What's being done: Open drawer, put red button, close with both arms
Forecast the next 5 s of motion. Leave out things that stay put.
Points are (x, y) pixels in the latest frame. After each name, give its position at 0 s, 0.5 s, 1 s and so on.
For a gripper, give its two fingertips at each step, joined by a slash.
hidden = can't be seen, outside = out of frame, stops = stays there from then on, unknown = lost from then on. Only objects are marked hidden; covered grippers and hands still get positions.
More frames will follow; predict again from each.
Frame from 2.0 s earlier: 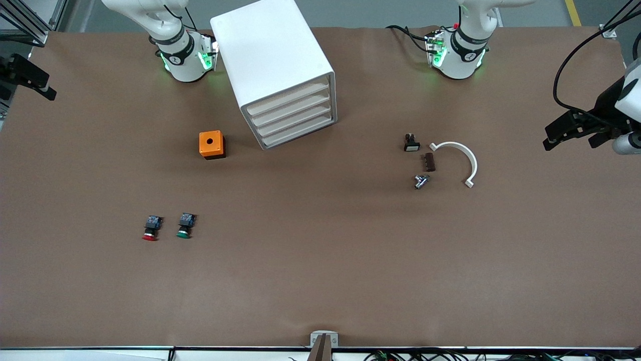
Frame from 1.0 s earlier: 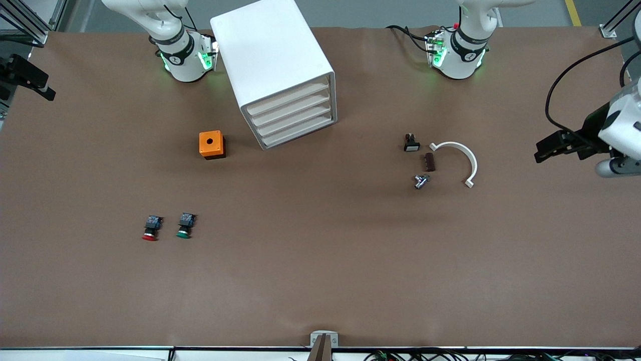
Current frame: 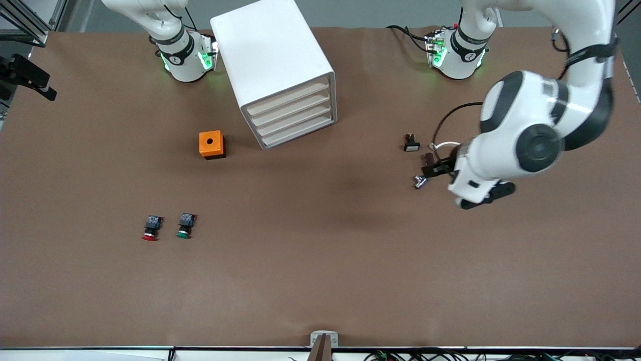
white cabinet drawer: (276, 81) (276, 81) (276, 81) (276, 81) (276, 81) (276, 81) (276, 81) (280, 89) (289, 104) (297, 119) (297, 120)
robot's left gripper: (429, 169)/(460, 158) (354, 158)/(375, 137) (333, 151)/(341, 126) (316, 134)/(319, 111) (307, 112)/(309, 97) (306, 104)/(307, 96) (304, 98)/(305, 94) (308, 104)/(308, 100) (317, 122)/(317, 118) (326, 138)/(326, 133) (326, 148)/(327, 133)
robot's right gripper: (11, 97)/(53, 97) (11, 97)/(53, 97) (10, 96)/(52, 97) (26, 108)/(67, 108) (48, 151)/(85, 152) (71, 191)/(104, 192) (111, 208)/(139, 212) (128, 217)/(155, 221) (134, 217)/(160, 222) (142, 217)/(162, 220) (152, 219)/(162, 221)

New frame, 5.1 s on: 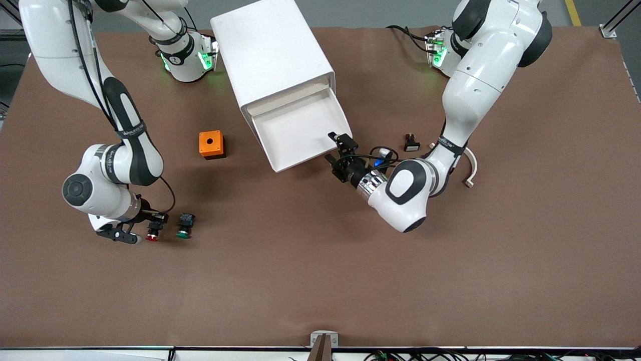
red push button: (154, 229) (199, 195) (244, 162) (283, 134) (293, 132) (301, 130) stops
robot's left gripper: (326, 152)/(328, 133) (336, 180)/(346, 154) (342, 190)/(360, 166) (344, 203)/(367, 185) (341, 212)/(366, 196) (335, 203)/(360, 190) (332, 199)/(358, 187) (331, 195)/(356, 183) (317, 183)/(344, 173) (307, 172)/(333, 161) (295, 157)/(321, 148)
robot's right gripper: (154, 217)/(164, 220) (172, 186)/(183, 192) (249, 136)/(259, 145) (293, 121)/(301, 130) (309, 119)/(316, 129) (308, 119)/(315, 129) (299, 112)/(317, 133) (237, 120)/(265, 136) (139, 138)/(173, 148) (79, 150)/(115, 151) (46, 149)/(84, 147)

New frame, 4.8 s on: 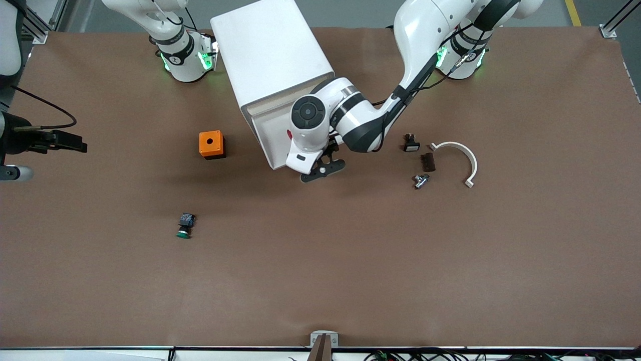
white cabinet drawer: (295, 117) (284, 97) (281, 91) (278, 84) stops
robot's left gripper: (300, 164)/(326, 153) (287, 144)/(313, 135) (280, 129)/(305, 119) (277, 123)/(302, 113) (278, 126)/(302, 115) (298, 154)/(327, 147) (365, 186)/(395, 178) (428, 193)/(459, 181) (478, 179)/(514, 173) (512, 166)/(549, 163) (518, 159)/(557, 156)
robot's right gripper: (48, 149)/(85, 148) (43, 150)/(81, 148) (19, 145)/(61, 143) (17, 128)/(59, 126) (8, 120)/(50, 118) (16, 107)/(58, 104) (15, 105)/(57, 102) stops

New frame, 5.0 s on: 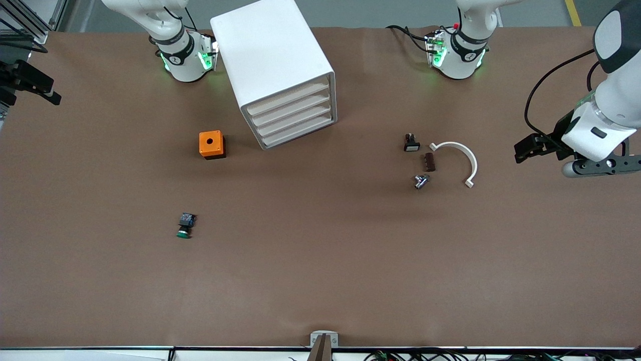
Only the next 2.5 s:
robot's left gripper: (518, 159)/(557, 156) (516, 160)/(554, 157) (527, 163)/(567, 159) (545, 157)/(587, 152) (542, 150)/(584, 147) (540, 147)/(583, 143)

